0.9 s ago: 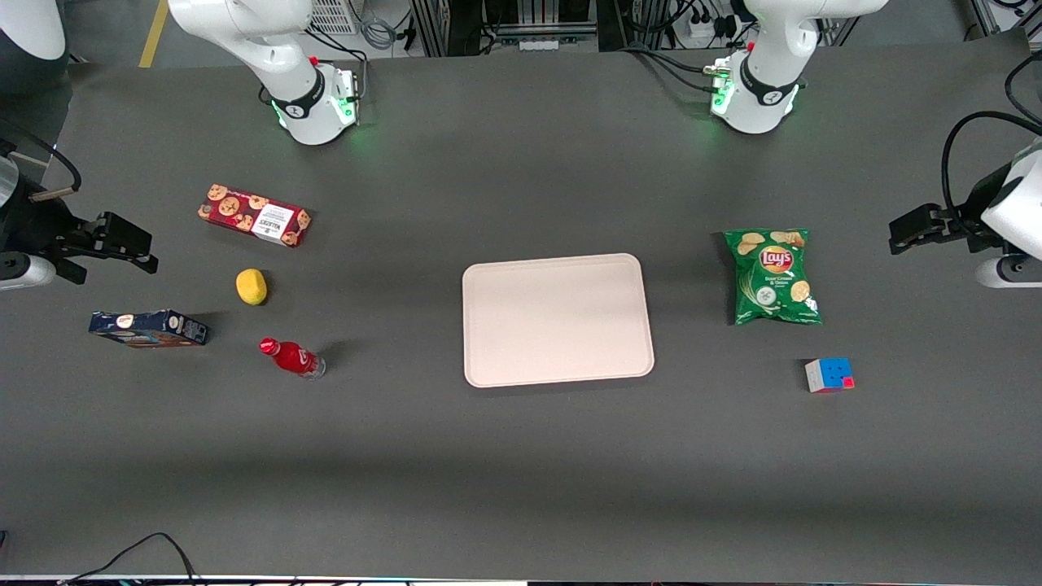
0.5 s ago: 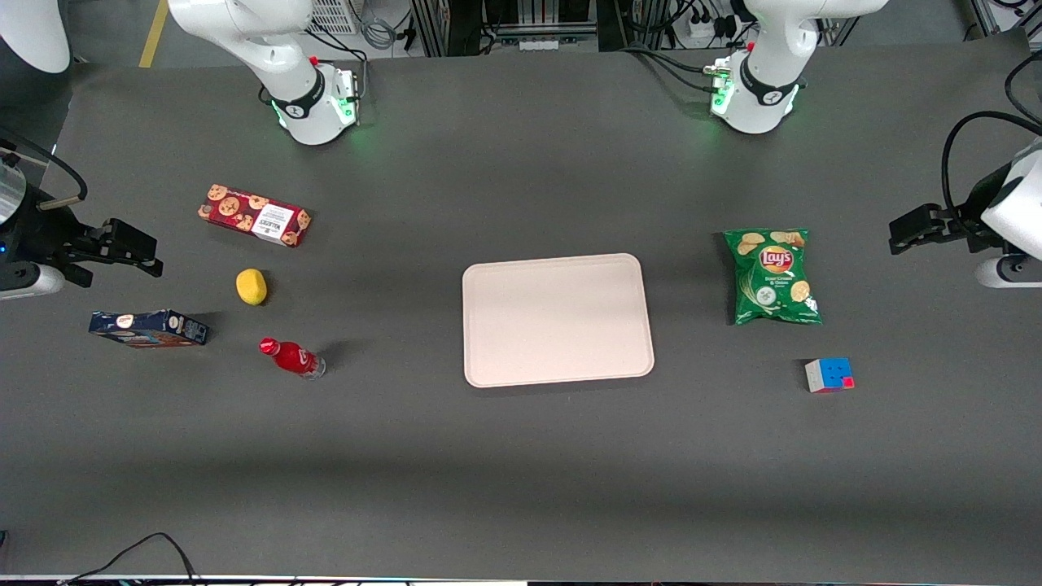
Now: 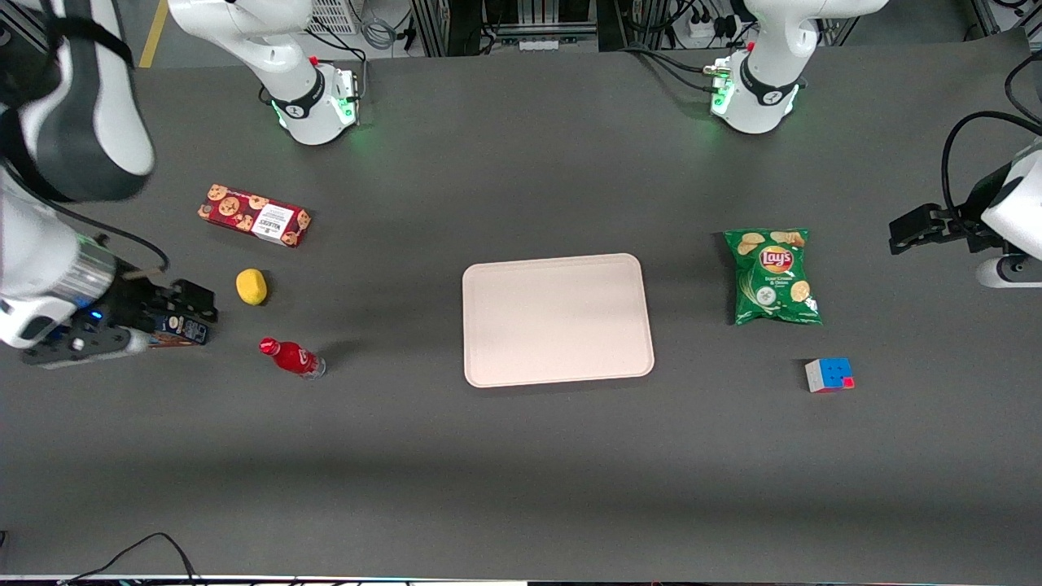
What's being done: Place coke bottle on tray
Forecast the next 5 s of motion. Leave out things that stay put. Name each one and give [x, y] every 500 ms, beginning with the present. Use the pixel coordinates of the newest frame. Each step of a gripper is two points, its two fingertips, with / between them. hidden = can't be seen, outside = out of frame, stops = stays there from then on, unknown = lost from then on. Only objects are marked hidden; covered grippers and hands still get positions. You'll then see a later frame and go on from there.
red coke bottle: [293, 358] [293, 358] [293, 358] [290, 355] [279, 344] [325, 292] [427, 280] [472, 317] [478, 320] stops
gripper: [156, 326]/[213, 316] [227, 353]/[275, 344] [245, 355]/[290, 346] [266, 355]/[281, 352] [250, 344]/[267, 340] [274, 276]/[294, 272] [409, 263]/[428, 262] [453, 302]/[471, 302] [463, 310]/[480, 311] [466, 311]/[482, 312] [464, 313]/[488, 315]

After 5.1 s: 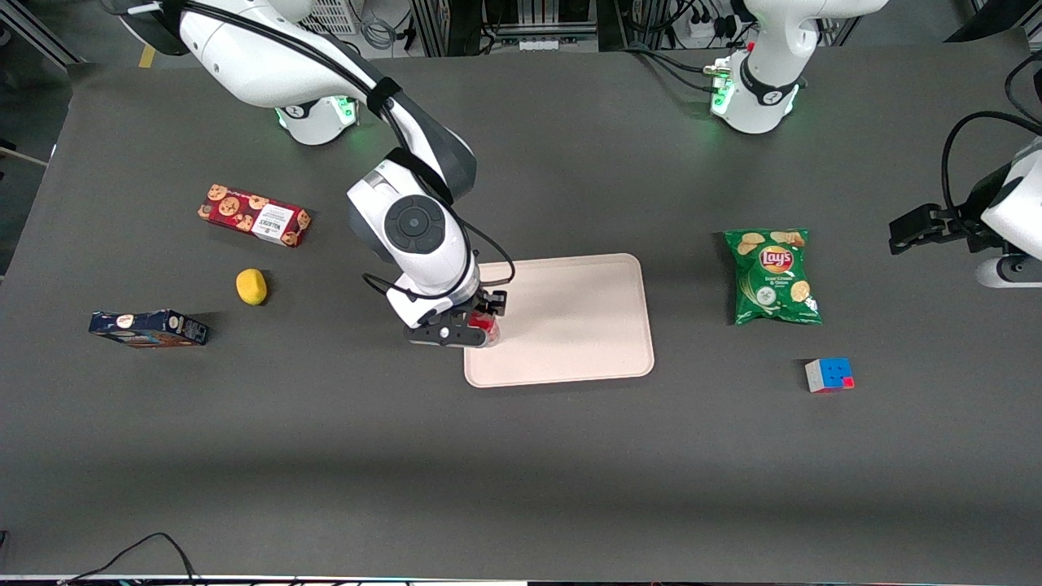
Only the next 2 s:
gripper: [460, 312]/[492, 315] [418, 311]/[470, 315] [259, 303]/[319, 299] [130, 275]/[189, 271] unknown

